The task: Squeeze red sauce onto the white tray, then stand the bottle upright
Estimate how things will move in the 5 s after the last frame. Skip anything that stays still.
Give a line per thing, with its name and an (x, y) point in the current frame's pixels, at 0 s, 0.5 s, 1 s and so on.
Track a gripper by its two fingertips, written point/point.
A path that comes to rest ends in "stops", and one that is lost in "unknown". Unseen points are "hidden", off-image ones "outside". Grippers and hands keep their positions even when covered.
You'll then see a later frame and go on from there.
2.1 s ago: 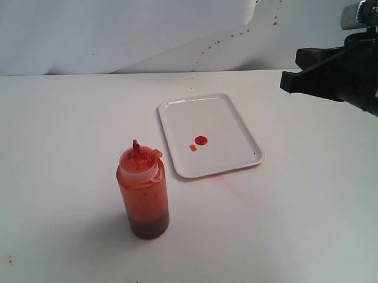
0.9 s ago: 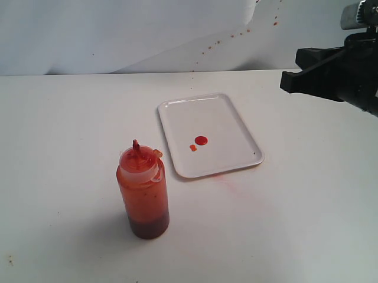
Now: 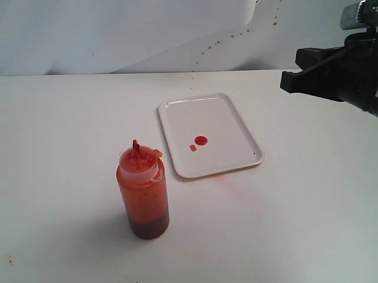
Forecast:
robot's right gripper: (299, 55)/(299, 55) (299, 55)/(299, 55) (299, 55)/(299, 55) (299, 55)/(299, 55) (299, 55)/(299, 55) (299, 55)/(299, 55) outside outside outside outside outside

